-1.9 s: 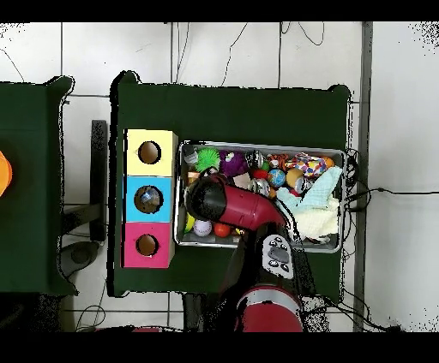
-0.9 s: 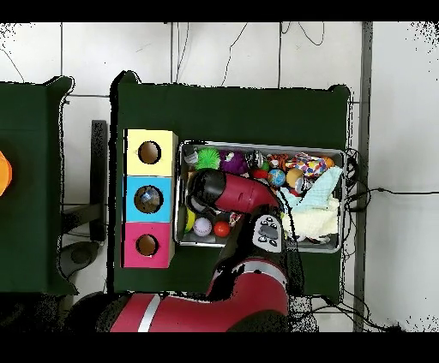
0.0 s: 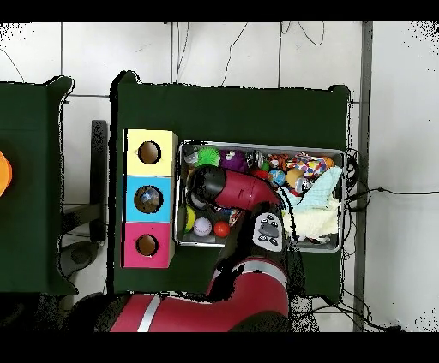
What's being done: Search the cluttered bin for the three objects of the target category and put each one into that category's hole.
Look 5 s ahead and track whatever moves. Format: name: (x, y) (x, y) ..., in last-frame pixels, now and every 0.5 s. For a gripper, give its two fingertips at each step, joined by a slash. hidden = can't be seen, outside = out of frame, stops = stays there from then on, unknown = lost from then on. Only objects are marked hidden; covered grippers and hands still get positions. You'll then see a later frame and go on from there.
gripper: (212, 193)/(220, 202) (212, 190)/(220, 199) (212, 182)/(220, 192) (212, 175)/(221, 185) (212, 180)/(221, 189) (213, 179)/(221, 188) (213, 178)/(221, 187) (214, 177)/(222, 186) stops

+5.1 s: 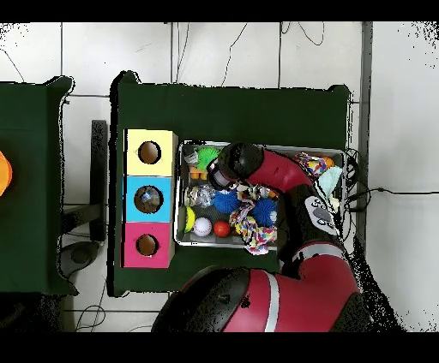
gripper: (214, 175)/(220, 180) (213, 173)/(213, 173) (213, 173)/(213, 174) (213, 173)/(214, 174) (213, 173)/(214, 174) (212, 173)/(214, 175) (212, 174)/(214, 176) (212, 175)/(215, 178) (210, 177)/(215, 181) (204, 183)/(212, 188) (202, 183)/(212, 190)

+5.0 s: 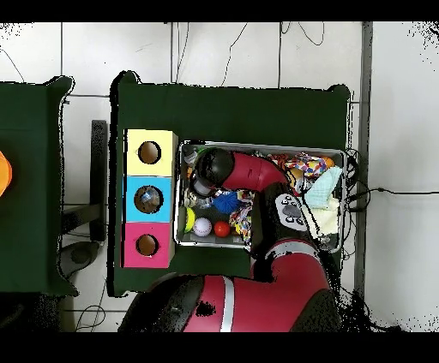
clear plastic piece: (204, 199) (204, 199) (206, 199) (208, 199) (208, 199) (211, 201) (211, 201) (212, 201) stops
gripper: (202, 183)/(212, 190) (203, 184)/(213, 191) (209, 187)/(219, 194) (212, 187)/(222, 194) (217, 190)/(221, 192) (221, 191)/(221, 191) (220, 190)/(221, 191) (215, 185)/(225, 192) (215, 185)/(225, 192) (215, 185)/(225, 191) (225, 188)/(226, 188)

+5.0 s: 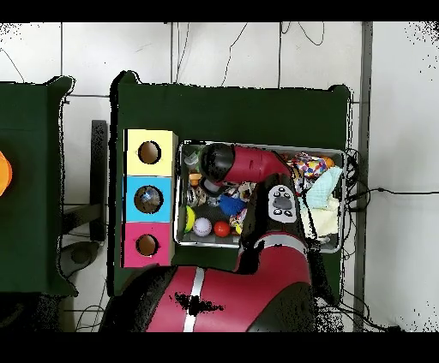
gripper: (225, 188)/(226, 188) (229, 187)/(229, 187) (229, 187)/(229, 187) (228, 193)/(228, 193) (230, 192)/(230, 192) (231, 192)/(231, 192) (230, 193)/(230, 193) (226, 187)/(232, 192) (224, 184)/(234, 191) (221, 182)/(231, 190) (210, 177)/(220, 186)

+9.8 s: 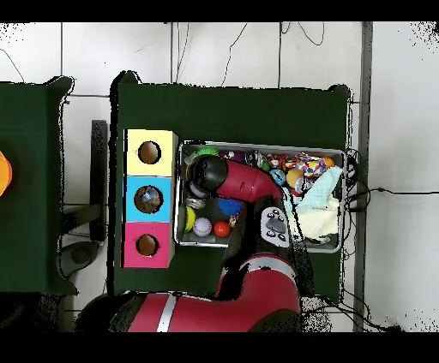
gripper: (207, 178)/(216, 186) (208, 173)/(218, 182) (211, 171)/(220, 179) (211, 171)/(219, 179) (211, 171)/(220, 179) (211, 171)/(220, 179) (211, 171)/(219, 179) (215, 173)/(215, 173) (216, 174)/(216, 174) (219, 177)/(219, 177) (223, 178)/(223, 178)

